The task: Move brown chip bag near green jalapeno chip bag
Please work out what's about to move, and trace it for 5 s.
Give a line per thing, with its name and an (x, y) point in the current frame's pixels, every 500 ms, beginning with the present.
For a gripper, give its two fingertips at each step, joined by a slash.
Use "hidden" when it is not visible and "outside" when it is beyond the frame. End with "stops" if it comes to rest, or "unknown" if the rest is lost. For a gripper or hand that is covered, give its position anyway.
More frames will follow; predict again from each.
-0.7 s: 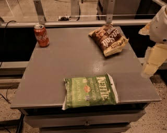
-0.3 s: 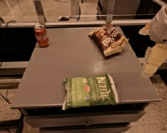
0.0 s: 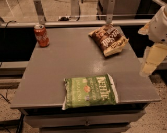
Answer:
brown chip bag: (109, 39) (109, 39) (109, 39) (109, 39) (109, 39) (107, 39) (103, 39) (97, 40) (92, 44) (89, 50) (86, 55)
robot gripper: (143, 75)/(138, 32) (126, 64)/(127, 28) (112, 56)/(117, 26) (104, 50)/(110, 26) (103, 47)/(109, 27) (101, 44)/(104, 32) (96, 41)/(98, 34) (91, 41)/(92, 36) (87, 46)/(89, 41) (85, 51)/(87, 46) (82, 56)/(84, 50)

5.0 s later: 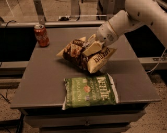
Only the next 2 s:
brown chip bag: (86, 55) (84, 59) (83, 61) stops
robot gripper: (82, 56)/(84, 50) (82, 61)/(84, 49) (90, 59)/(92, 41) (104, 53)/(103, 31) (118, 48)/(115, 21)

